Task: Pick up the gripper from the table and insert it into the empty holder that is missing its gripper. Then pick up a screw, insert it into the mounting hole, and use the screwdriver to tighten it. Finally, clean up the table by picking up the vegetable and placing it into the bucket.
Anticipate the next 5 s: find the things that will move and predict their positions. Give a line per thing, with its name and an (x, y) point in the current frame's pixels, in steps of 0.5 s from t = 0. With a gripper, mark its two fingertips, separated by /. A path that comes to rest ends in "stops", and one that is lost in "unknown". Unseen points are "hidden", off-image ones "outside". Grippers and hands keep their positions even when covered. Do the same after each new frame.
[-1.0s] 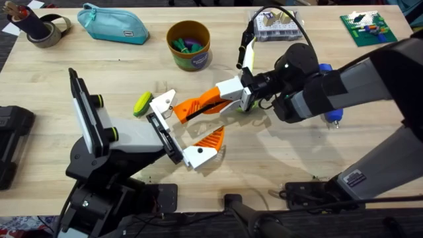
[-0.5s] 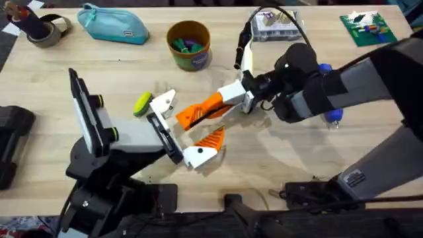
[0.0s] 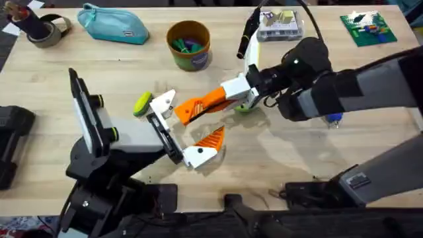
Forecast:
orange gripper finger: (192, 110) (188, 109) (188, 109) (187, 107) (184, 105) (183, 104) (182, 104) stops
robot's right gripper: (205, 106)/(205, 106) (201, 105)/(201, 105) (200, 104)/(200, 104) (200, 103)/(200, 103) (196, 102)/(196, 102) (194, 102)/(194, 102) (189, 97)/(189, 97) (186, 99)/(186, 99) stops

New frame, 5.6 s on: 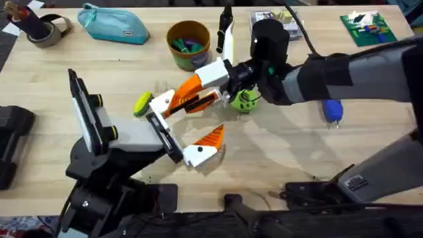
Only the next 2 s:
robot's right gripper: (181, 96)/(186, 109) (195, 80)/(196, 95) (217, 35)/(215, 52) (234, 16)/(245, 36) (265, 36)/(292, 40)

